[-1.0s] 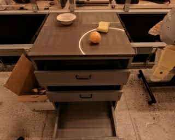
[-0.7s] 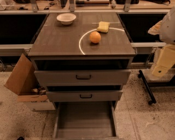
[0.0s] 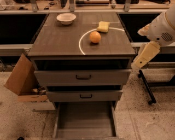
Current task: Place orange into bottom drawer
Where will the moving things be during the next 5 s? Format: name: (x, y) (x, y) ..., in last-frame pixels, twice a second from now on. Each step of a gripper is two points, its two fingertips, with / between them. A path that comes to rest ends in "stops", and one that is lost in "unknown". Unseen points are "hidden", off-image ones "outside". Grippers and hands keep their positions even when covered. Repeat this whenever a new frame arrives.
orange: (95, 37) (96, 37) (96, 37) (96, 37) (96, 37) (95, 37) (95, 37) (95, 38) (96, 38) (102, 39) (104, 46)
robot gripper: (133, 68)/(133, 63) (127, 62)/(127, 57) (121, 56)/(121, 51) (114, 51)/(114, 46) (104, 48)/(105, 42) (94, 45)/(95, 39) (90, 43)/(91, 37) (89, 41)/(91, 36) (92, 41)/(93, 35) (97, 44)/(99, 35) (100, 52)/(101, 41)

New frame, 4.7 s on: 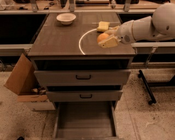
orange: (104, 40) (105, 49) (105, 58) (105, 68) (103, 80) (101, 92) (97, 105) (95, 112) (94, 115) (94, 116) (94, 117)
robot gripper: (99, 45)/(101, 35) (100, 55)/(102, 45) (101, 64)/(102, 54) (101, 75)/(102, 64) (99, 86)/(100, 76) (97, 98)/(98, 88) (95, 110)/(95, 101) (92, 117)/(93, 109) (91, 119)/(92, 112) (91, 120)/(92, 113) (91, 120)/(92, 114)

